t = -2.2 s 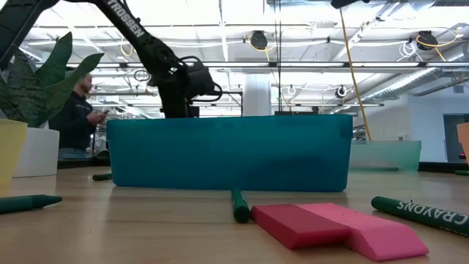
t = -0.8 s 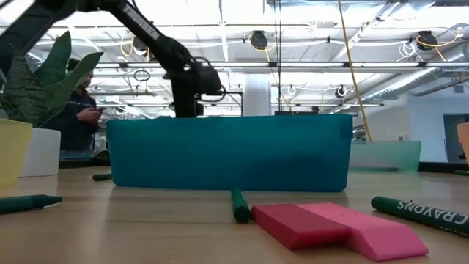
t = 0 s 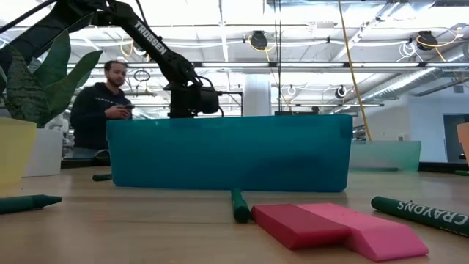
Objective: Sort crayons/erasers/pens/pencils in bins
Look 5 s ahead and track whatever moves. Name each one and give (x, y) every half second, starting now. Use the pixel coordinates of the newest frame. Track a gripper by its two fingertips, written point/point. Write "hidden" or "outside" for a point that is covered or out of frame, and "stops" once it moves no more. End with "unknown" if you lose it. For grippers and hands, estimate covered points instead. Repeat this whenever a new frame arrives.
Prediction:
robot's left gripper: (169, 164)/(184, 167) (170, 166)/(177, 167) (175, 167)/(176, 167) (190, 127)/(191, 127) (168, 62)/(169, 60) (184, 150)/(185, 149) (187, 158)/(191, 158) (208, 67)/(216, 59) (176, 82)/(179, 76) (161, 90)/(163, 81) (166, 88)/(168, 79)
robot's right gripper: outside outside/(345, 19) outside/(351, 18) (361, 2)/(342, 17) (354, 9)/(338, 15) outside/(333, 3) (350, 2)/(332, 12) (315, 28)/(309, 35) (222, 84)/(227, 87) (201, 131)/(211, 131) (219, 157)/(228, 156)

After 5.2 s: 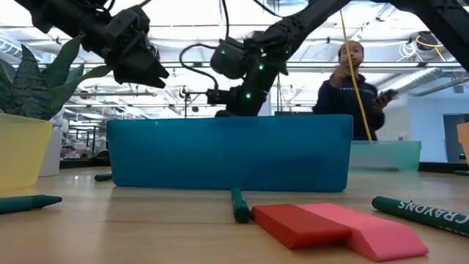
robot's left gripper: (166, 87)/(169, 78) (166, 86)/(168, 78) (166, 86)/(169, 77) (166, 86)/(169, 77) (166, 86)/(168, 77) (168, 84)/(169, 75) (168, 83)/(170, 73) (168, 83)/(170, 73) (169, 82)/(171, 72) (170, 82)/(173, 70) (181, 84)/(189, 73)
robot's right gripper: (223, 156)/(231, 150) (234, 173)/(242, 169) (256, 182)/(262, 177) (267, 170)/(273, 168) (228, 158)/(241, 156) (234, 173)/(245, 169) (245, 181)/(249, 179) (248, 168)/(250, 167) (270, 81)/(271, 82) outside outside

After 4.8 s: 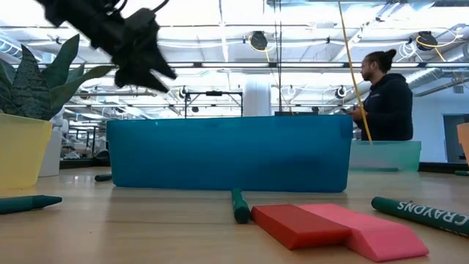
orange plastic bin: (464, 141) (464, 141) (464, 141) (463, 143) (458, 151) (455, 152) (454, 152) stops
robot's left gripper: (169, 92)/(176, 79) (176, 108)/(188, 103) (175, 137)/(187, 138) (163, 146)/(177, 148) (155, 146)/(167, 150) (155, 160)/(168, 163) (153, 178)/(160, 180) (154, 179)/(156, 179) (181, 134)/(181, 133) (236, 25)/(236, 25) outside
robot's right gripper: outside outside outside outside outside outside outside (408, 10)/(369, 40) outside outside (254, 1)/(259, 6)

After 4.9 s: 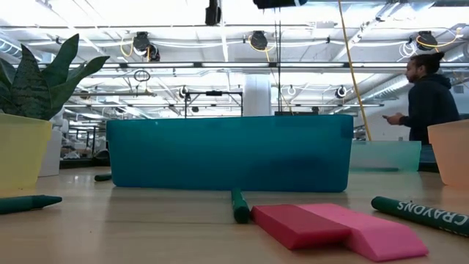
robot's left gripper: outside (203, 75)/(208, 73) (179, 130)/(196, 127) (172, 163)/(187, 162) (181, 168)/(197, 166) (172, 176)/(192, 172) (167, 176)/(177, 176) (159, 173)/(175, 175) (153, 169)/(164, 170) (142, 173)/(160, 175) (152, 173)/(167, 173)
robot's right gripper: (254, 1)/(259, 6) (257, 12)/(261, 15) outside outside outside outside outside outside outside stops

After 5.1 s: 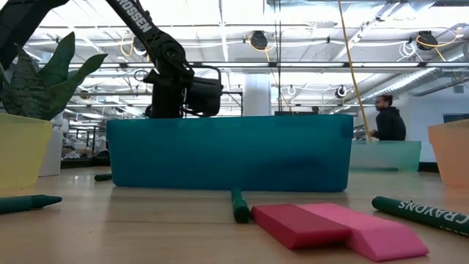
purple eraser: hidden hidden hidden (225, 22) (232, 8) (232, 6) hidden hidden hidden hidden hidden
robot's left gripper: (154, 173)/(166, 173) (157, 172)/(163, 172) (204, 94)/(208, 90) (228, 28)/(228, 19) (233, 10)/(233, 1) (234, 15)/(234, 3) (238, 33)/(240, 8) (211, 82)/(220, 67) (189, 100)/(202, 91) stops
robot's right gripper: outside outside outside/(270, 0) (237, 24)/(235, 20) (234, 18)/(232, 17) (234, 16)/(234, 16) outside (325, 4)/(325, 4) outside outside outside

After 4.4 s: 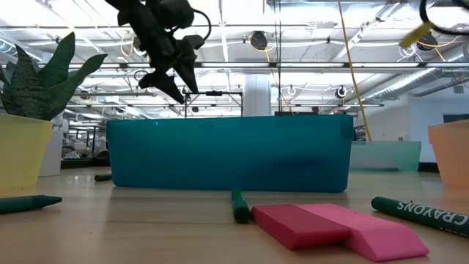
robot's left gripper: (184, 102)/(197, 93) (186, 101)/(199, 91) (179, 121)/(192, 115) (204, 150)/(215, 148) (208, 174)/(219, 176) (212, 173)/(214, 174) (212, 145)/(214, 145) (238, 83)/(239, 81) (235, 94)/(237, 92) (229, 102)/(233, 96) (225, 105)/(230, 97)
robot's right gripper: outside outside outside outside outside/(335, 0) outside outside (273, 1)/(273, 3) (294, 73)/(293, 75) (283, 143)/(282, 142) (275, 170)/(275, 168)

